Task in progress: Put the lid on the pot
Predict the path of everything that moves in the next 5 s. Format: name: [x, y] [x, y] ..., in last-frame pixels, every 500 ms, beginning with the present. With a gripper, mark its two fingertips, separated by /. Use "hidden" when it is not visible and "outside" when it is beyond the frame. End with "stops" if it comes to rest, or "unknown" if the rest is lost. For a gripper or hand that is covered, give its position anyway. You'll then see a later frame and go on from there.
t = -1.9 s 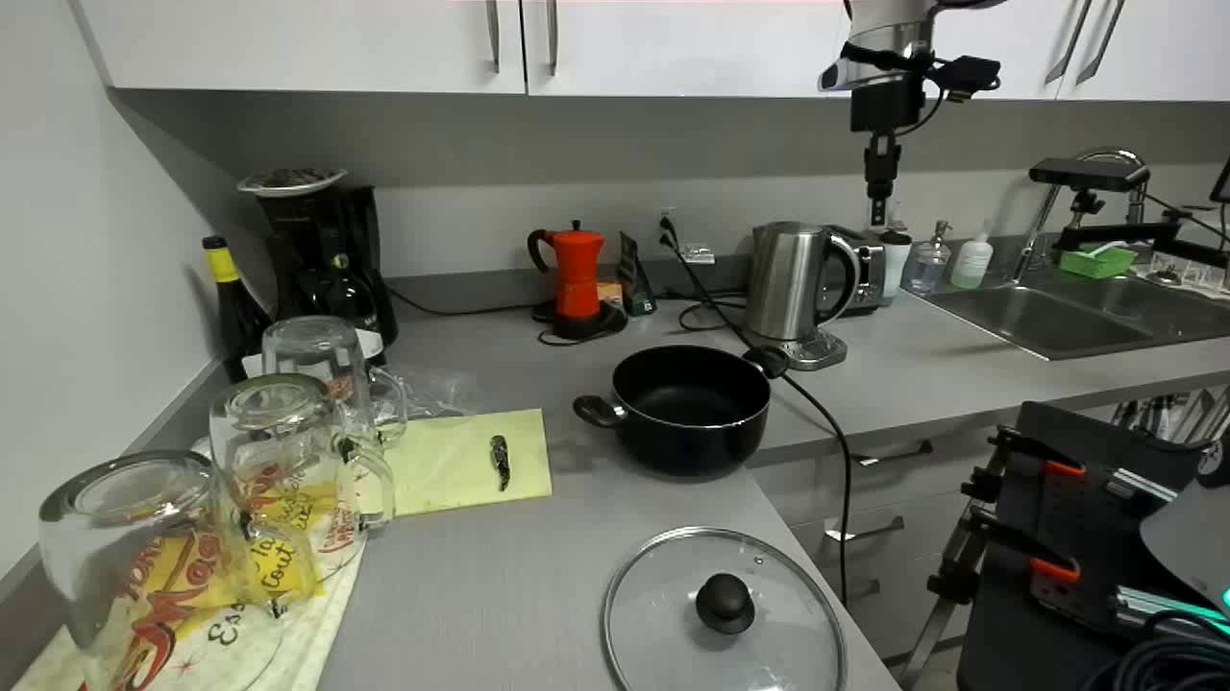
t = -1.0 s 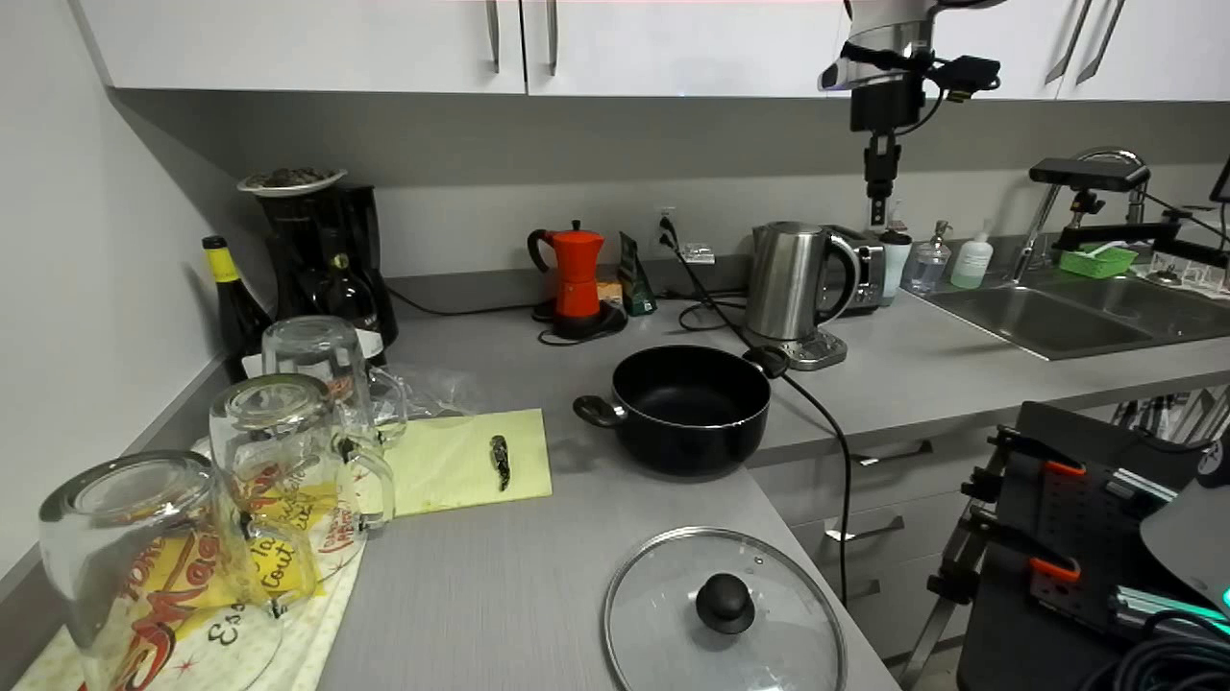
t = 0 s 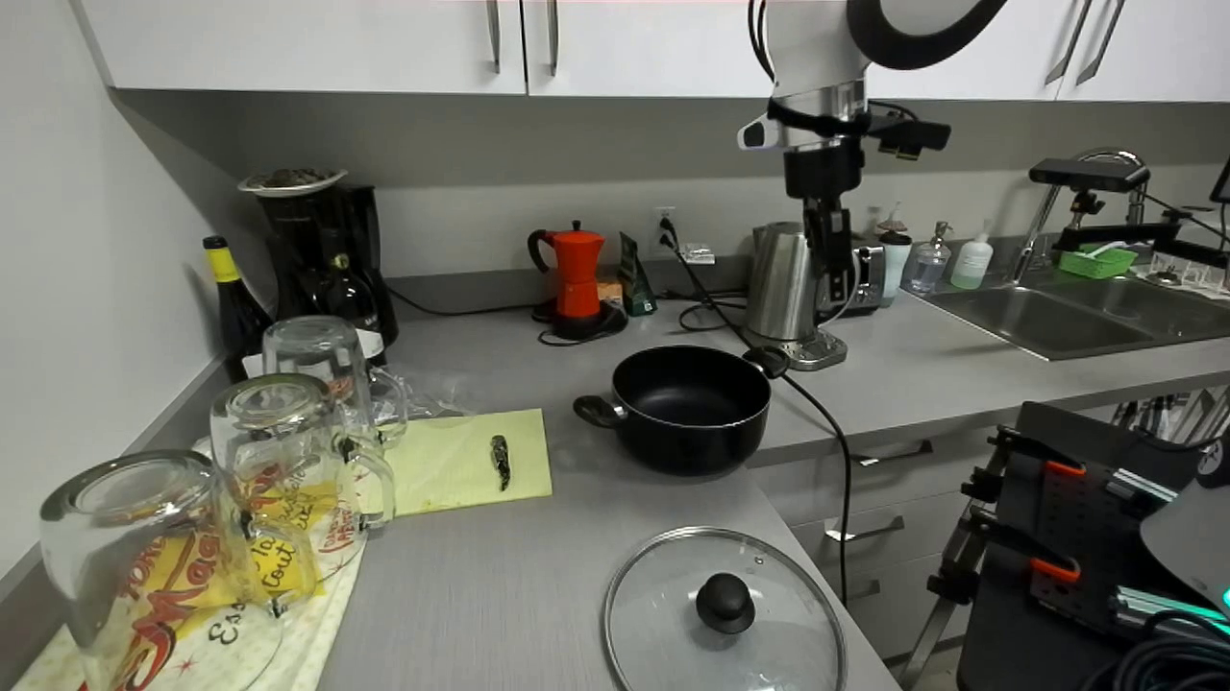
glass lid with black knob: [725, 622] [725, 622] [725, 622] [725, 622] [725, 622] [722, 621] [716, 620] [709, 610] [700, 571] [695, 501] [695, 413]
gripper: [820, 274]/[834, 300] [782, 355]/[812, 398] [739, 440]/[784, 495] [704, 519]/[754, 579] [699, 555]/[751, 615] [702, 575]/[745, 625] [695, 576]/[723, 610] [690, 574]/[718, 608] [684, 541]/[714, 577] [680, 450]/[703, 481] [688, 370]/[703, 395]

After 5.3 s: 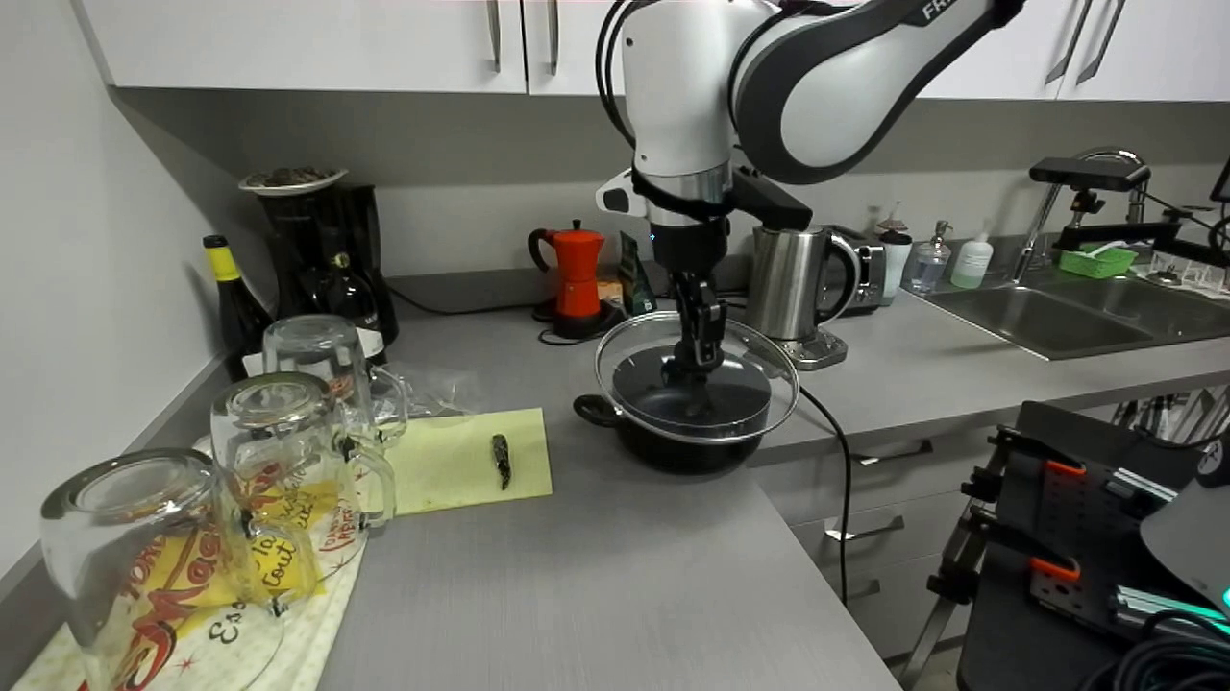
glass lid with black knob: [696, 374] [697, 340] [694, 346] [696, 361] [697, 369] [697, 377] [694, 379] stops
gripper: [689, 338]/[702, 361] [692, 302]/[701, 320] [688, 314]/[695, 330] [691, 332]/[697, 347] [695, 340]/[700, 355] [694, 349]/[699, 364] [691, 352]/[696, 366] stops

